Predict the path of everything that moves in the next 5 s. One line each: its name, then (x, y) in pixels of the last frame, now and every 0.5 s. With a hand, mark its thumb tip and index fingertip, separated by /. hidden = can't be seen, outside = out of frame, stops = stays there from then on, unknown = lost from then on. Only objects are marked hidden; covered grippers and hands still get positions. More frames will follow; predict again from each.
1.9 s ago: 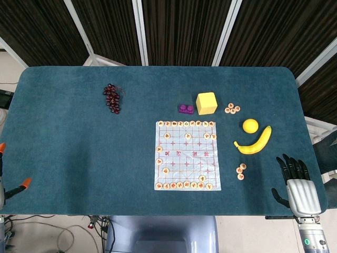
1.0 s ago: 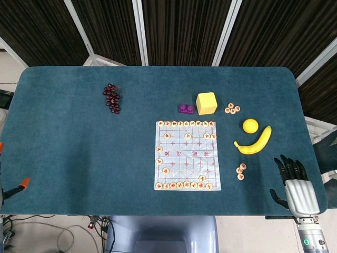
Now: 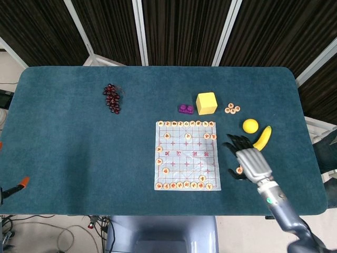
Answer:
round wooden Chinese chess piece with red character: (166, 170) (166, 170) (166, 170) (166, 170) (166, 170) (166, 170) (166, 171) (166, 172) (166, 171) (169, 167) (178, 163)
right robot hand: (229, 170)/(224, 143) (184, 172)/(175, 152) (172, 177)/(164, 162) (171, 176)/(166, 164) (171, 175)/(166, 165) (170, 175)/(167, 167) (169, 176)/(166, 167) (168, 176)/(166, 168) (168, 175)/(166, 167) (171, 171)/(169, 163) (180, 167)/(178, 159)

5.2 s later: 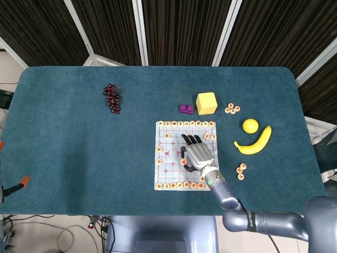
round wooden Chinese chess piece with red character: (183, 161) (191, 164) (195, 166) (199, 167) (202, 168) stops
right robot hand: (185, 166)/(183, 158) (193, 169)/(191, 160) (197, 170)/(194, 162) (201, 172)/(198, 164) (204, 173)/(201, 164) (206, 173)/(203, 165) (206, 174)/(203, 166) (206, 174)/(203, 166) (206, 174)/(202, 165) (209, 168)/(205, 155) (229, 150)/(225, 121)

